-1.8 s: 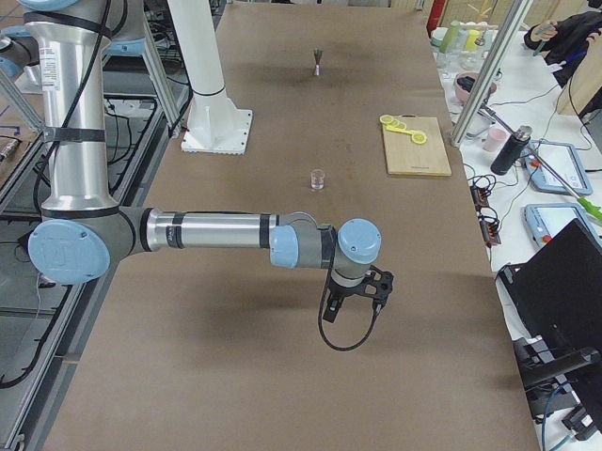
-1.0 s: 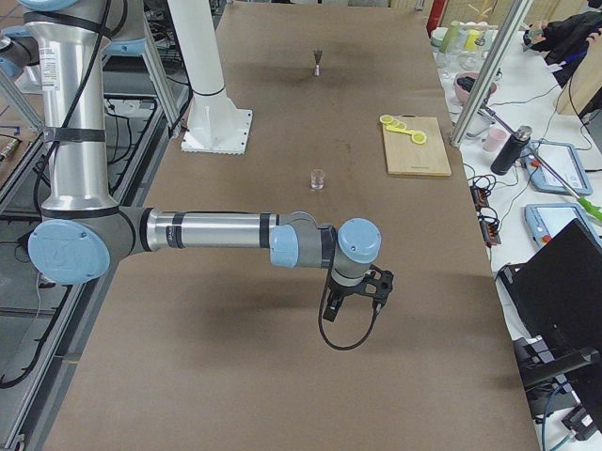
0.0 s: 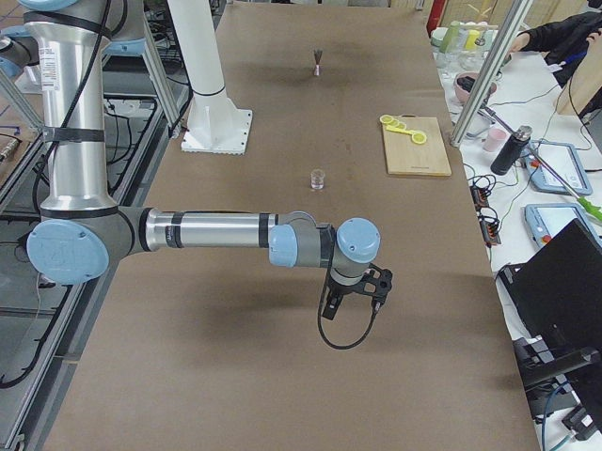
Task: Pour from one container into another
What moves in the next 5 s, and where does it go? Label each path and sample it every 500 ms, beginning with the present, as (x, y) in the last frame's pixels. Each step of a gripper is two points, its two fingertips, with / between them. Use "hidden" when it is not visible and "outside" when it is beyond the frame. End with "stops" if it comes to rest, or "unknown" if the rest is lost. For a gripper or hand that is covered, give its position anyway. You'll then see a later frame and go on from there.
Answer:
robot's left gripper: outside/(320, 3) outside/(320, 3) outside/(320, 3) outside/(320, 3) outside/(320, 3) outside/(320, 3) outside/(321, 3) outside/(327, 4) (340, 13)/(334, 16) (341, 28)/(330, 32) (338, 34)/(327, 39)
robot's right gripper: (341, 282)/(330, 312) (343, 280)/(332, 310) (357, 265)/(350, 295) (371, 235)/(369, 265) (365, 208)/(372, 235) (351, 186)/(362, 212) (340, 178)/(356, 201) (330, 177)/(349, 196) (324, 177)/(344, 194) (326, 184)/(346, 200) (328, 184)/(349, 199)

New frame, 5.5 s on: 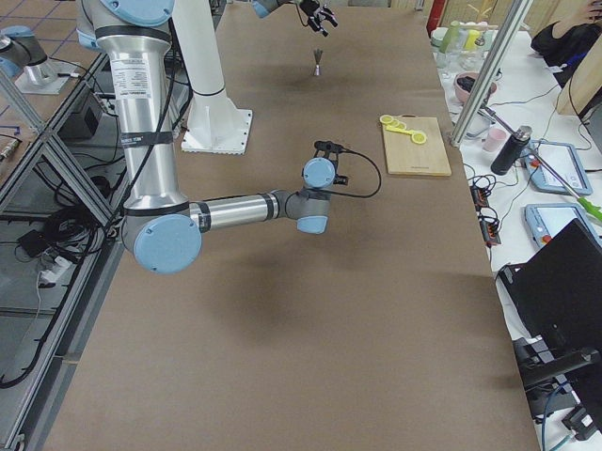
robot's left gripper: (338, 27)/(329, 36) (330, 28)/(321, 34) (325, 26)/(319, 34) (317, 37)/(313, 45) (315, 39)/(311, 47) (314, 42)/(312, 49) (313, 47)/(311, 54) (313, 48)/(312, 55) (313, 48)/(312, 56) (314, 53)/(312, 61) (317, 55)/(317, 65)
robot's right gripper: (315, 176)/(340, 181) (304, 176)/(328, 178) (303, 185)/(327, 185) (308, 188)/(331, 188) (312, 187)/(335, 187) (309, 185)/(332, 184) (306, 183)/(328, 182) (305, 182)/(327, 181) (306, 182)/(324, 181) (317, 182)/(330, 181) (330, 183)/(343, 183)

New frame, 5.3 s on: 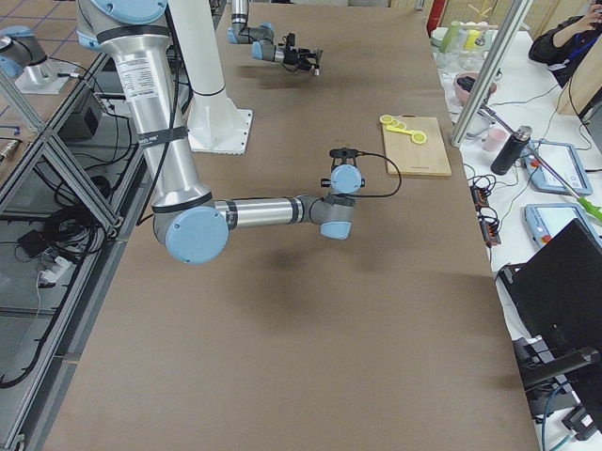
small clear glass cup: hidden hidden hidden hidden hidden hidden hidden (367, 126) (365, 112) (364, 99) (360, 94)
steel jigger: (317, 62) (318, 62) (321, 61) (324, 60) (334, 65) (347, 72) hidden hidden hidden hidden hidden
robot's left gripper: (320, 57)/(320, 66) (322, 59)/(323, 66) (325, 60)/(325, 62) (331, 59)/(331, 61) (338, 67)/(338, 70) (353, 72)/(354, 75) (358, 79)/(358, 82) (361, 88)/(361, 91) (367, 91)/(366, 95) (380, 85)/(379, 89) (382, 86)/(381, 90)
robot's right gripper: (335, 184)/(349, 184) (344, 184)/(358, 183) (349, 183)/(363, 182) (352, 180)/(366, 179) (357, 160)/(371, 159) (361, 143)/(376, 143) (359, 135)/(374, 134) (360, 127)/(375, 126) (362, 112)/(377, 112) (356, 97)/(371, 96) (348, 95)/(362, 95)

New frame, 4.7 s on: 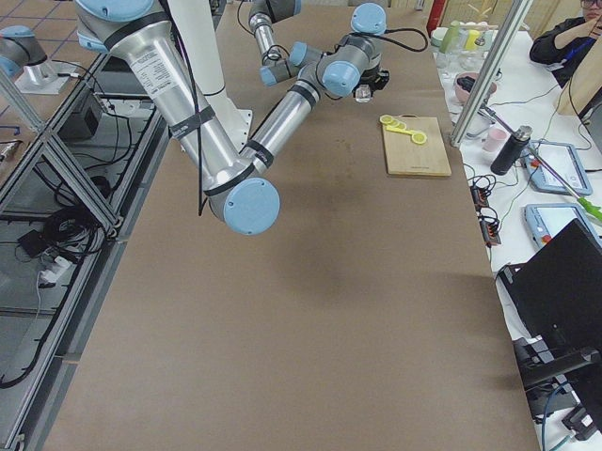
small clear glass cup: (363, 93) (357, 95) (351, 96) (354, 94) (361, 90) (364, 89) stops
robot's left gripper: (381, 84)/(380, 88) (381, 91)/(380, 94) (378, 97)/(377, 100) (374, 100)/(373, 103) (372, 102)/(370, 105) (371, 102)/(370, 105) (369, 105)/(367, 108) stops
robot's right gripper: (353, 95)/(368, 94) (344, 97)/(358, 97) (339, 100)/(353, 100) (345, 98)/(360, 98) (354, 90)/(369, 90) (357, 95)/(371, 95) (363, 96)/(377, 96) (363, 97)/(377, 97) (361, 101)/(374, 101) stops

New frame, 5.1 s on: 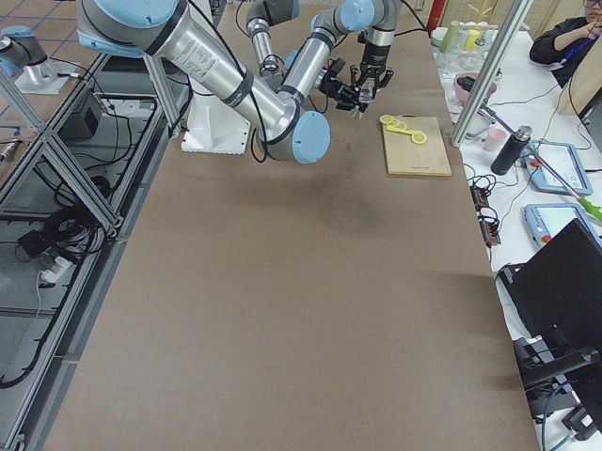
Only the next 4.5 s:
small clear glass cup: (368, 90) (369, 90) (370, 90) (369, 92) (368, 92) (367, 91) (367, 90) (367, 90) (377, 89) (386, 88)
robot's right gripper: (358, 98)/(371, 99) (359, 100)/(372, 101) (362, 98)/(374, 99) (361, 99)/(373, 100) (359, 100)/(372, 102) (358, 98)/(371, 100) (359, 98)/(371, 99) (358, 97)/(371, 98) (364, 95)/(376, 97) (377, 95)/(391, 97)

